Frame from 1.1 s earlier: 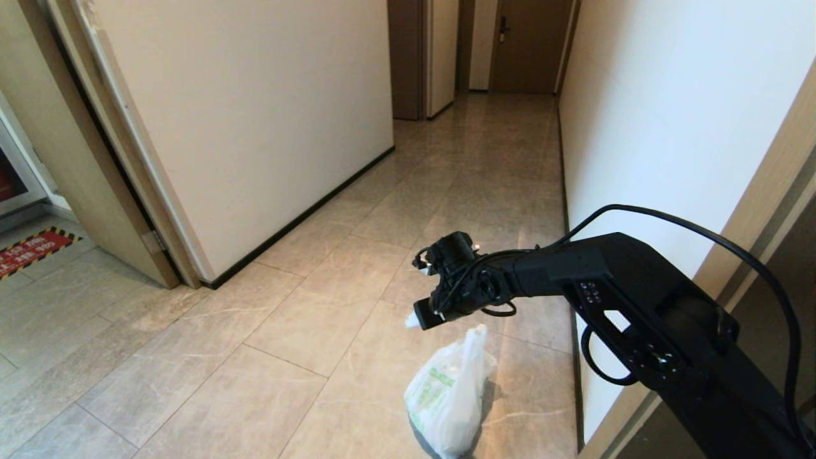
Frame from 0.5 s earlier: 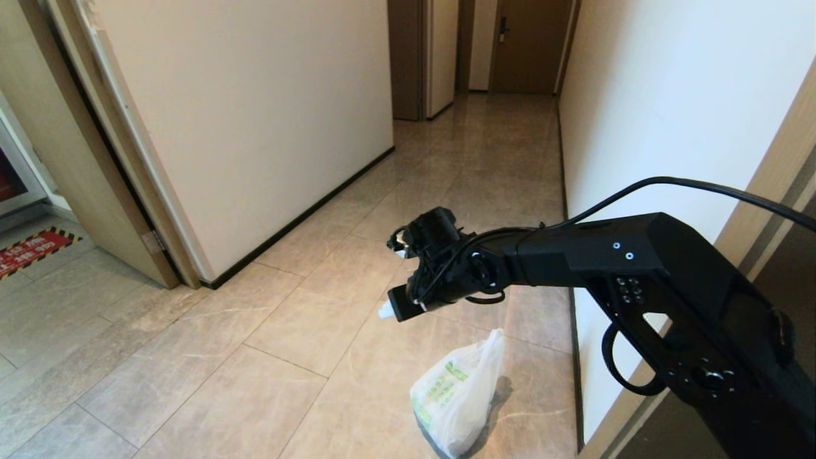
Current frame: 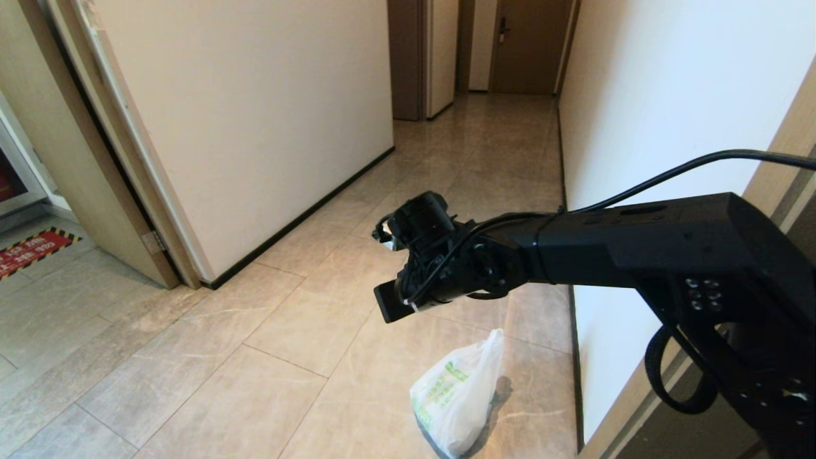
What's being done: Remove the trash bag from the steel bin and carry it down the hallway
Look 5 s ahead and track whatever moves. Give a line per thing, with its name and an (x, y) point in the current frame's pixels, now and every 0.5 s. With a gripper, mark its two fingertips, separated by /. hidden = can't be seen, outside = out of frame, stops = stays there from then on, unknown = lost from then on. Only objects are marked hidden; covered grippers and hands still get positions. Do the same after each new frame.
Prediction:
robot's right gripper: (386, 310)/(388, 310) (401, 291)/(403, 290) (428, 266)/(429, 265) (450, 238)/(451, 238) (474, 264)/(475, 263) (560, 277)/(562, 276) (716, 310)/(717, 309) (797, 336)/(797, 335) outside outside outside

